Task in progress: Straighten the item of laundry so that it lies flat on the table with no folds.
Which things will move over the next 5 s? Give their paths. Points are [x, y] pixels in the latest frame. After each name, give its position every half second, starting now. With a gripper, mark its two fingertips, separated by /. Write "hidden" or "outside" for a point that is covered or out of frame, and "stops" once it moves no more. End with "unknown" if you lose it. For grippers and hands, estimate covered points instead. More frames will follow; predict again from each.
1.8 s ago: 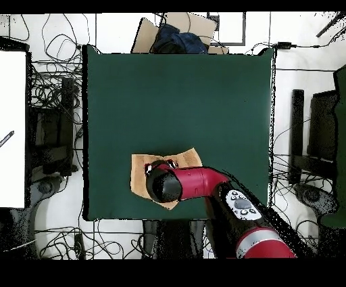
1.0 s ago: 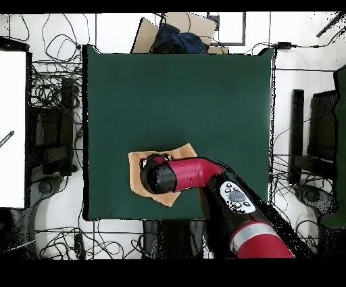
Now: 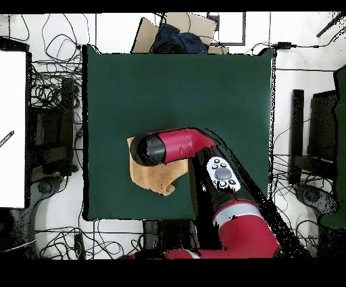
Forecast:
orange towel: [158, 160] [156, 154] [155, 151] [154, 150] [153, 149] [153, 146] [151, 142] [149, 138] stops
gripper: [152, 139]/[152, 139] [150, 127]/[150, 127] [150, 126]/[150, 126] [149, 125]/[149, 125] [147, 123]/[147, 123] [148, 118]/[148, 118] [147, 113]/[147, 113] [141, 109]/[141, 109] [140, 107]/[141, 107] [137, 108]/[147, 105] [137, 111]/[147, 108]

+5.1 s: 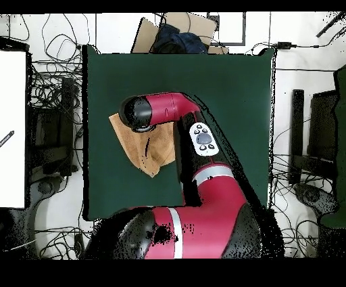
gripper: [137, 114]/[147, 111] [141, 123]/[151, 121] [148, 134]/[158, 132] [150, 137]/[160, 135] [149, 138]/[158, 137] [146, 138]/[157, 136] [145, 135]/[157, 134] [149, 139]/[160, 138] [157, 147]/[169, 146] [156, 150]/[167, 149] [151, 154]/[162, 153]

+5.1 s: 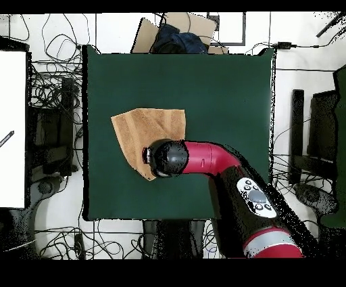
gripper: [151, 154]/[162, 154] [153, 156]/[164, 156] [154, 157]/[165, 157] [156, 157]/[167, 156] [157, 156]/[167, 155] [157, 158]/[167, 157] [160, 160]/[170, 159] [162, 156]/[172, 155] stops

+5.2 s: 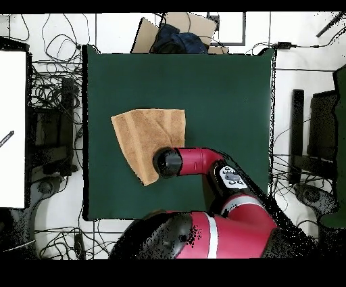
orange towel: [150, 141] [150, 141] [150, 141] [157, 143] [166, 145] stops
gripper: [161, 156]/[171, 155] [167, 155]/[167, 155] [167, 155]/[167, 155] [178, 154]/[178, 154] [188, 156]/[188, 156] [182, 155]/[192, 155] [185, 156]/[195, 156] [181, 157]/[192, 157] [173, 157]/[184, 157] [167, 162]/[178, 161] [161, 164]/[172, 163]

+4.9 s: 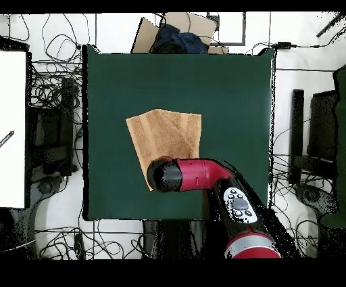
gripper: [163, 163]/[174, 161] [159, 164]/[170, 163] [160, 164]/[170, 162] [161, 165]/[171, 163] [161, 169]/[171, 168] [160, 171]/[170, 169] [161, 172]/[171, 170] [162, 174]/[171, 172] [158, 178]/[167, 176] [158, 185]/[167, 183] [157, 191]/[166, 189]

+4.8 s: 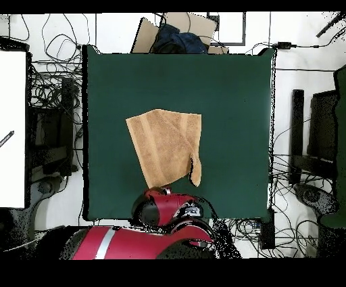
gripper: [157, 190]/[166, 188] [156, 191]/[165, 189] [153, 192]/[163, 190] [150, 194]/[160, 192] [152, 190]/[162, 189] [148, 189]/[157, 187] [147, 186]/[156, 184] [145, 182]/[155, 180] stops

